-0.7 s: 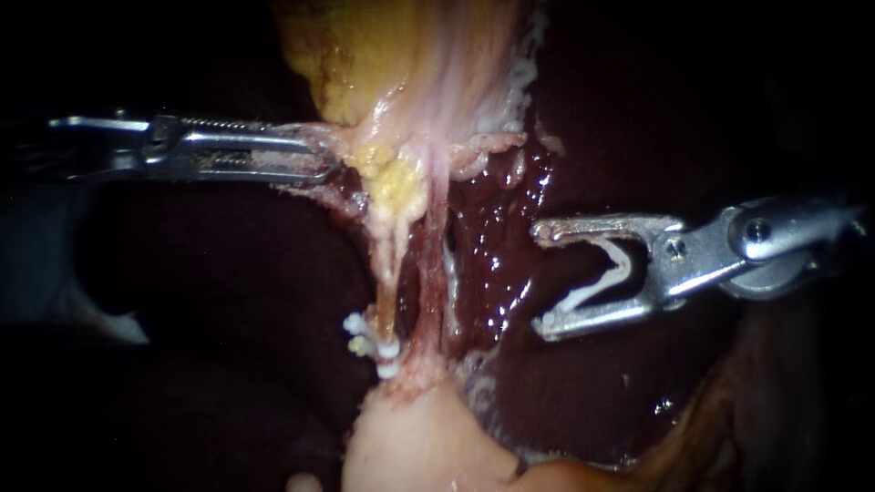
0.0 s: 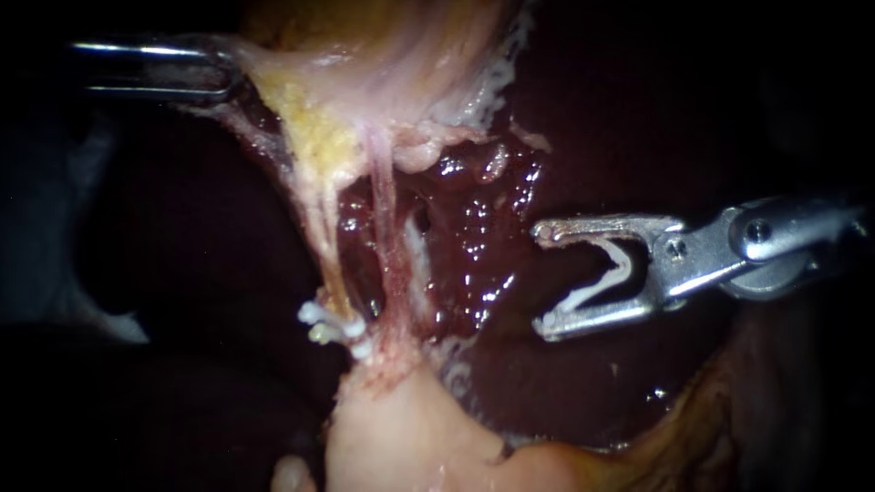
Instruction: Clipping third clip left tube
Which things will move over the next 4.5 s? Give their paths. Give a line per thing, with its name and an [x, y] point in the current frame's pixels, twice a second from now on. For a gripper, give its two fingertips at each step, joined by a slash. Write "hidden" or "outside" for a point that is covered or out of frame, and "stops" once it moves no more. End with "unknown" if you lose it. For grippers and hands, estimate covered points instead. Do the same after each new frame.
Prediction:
white surgical clip: [591, 276] [525, 274] [460, 273] [411, 271] [386, 269] [359, 266] [327, 263] [322, 260] [316, 257] [312, 254]
gallbladder with attached tubes: [369, 93] [374, 95] [380, 97] [383, 98] stops
left gripper: [235, 66]/[230, 93] [242, 69]/[238, 98] [250, 73]/[245, 102] [257, 76]/[252, 106] [262, 78]/[257, 108] stops
right gripper: [535, 232]/[537, 329] [472, 234]/[472, 324] [409, 237]/[407, 319] [361, 238]/[357, 316] [334, 238]/[331, 317] [305, 238]/[304, 317] [272, 238]/[275, 307] [267, 241]/[270, 291] [262, 243]/[265, 274] [258, 245]/[261, 261]

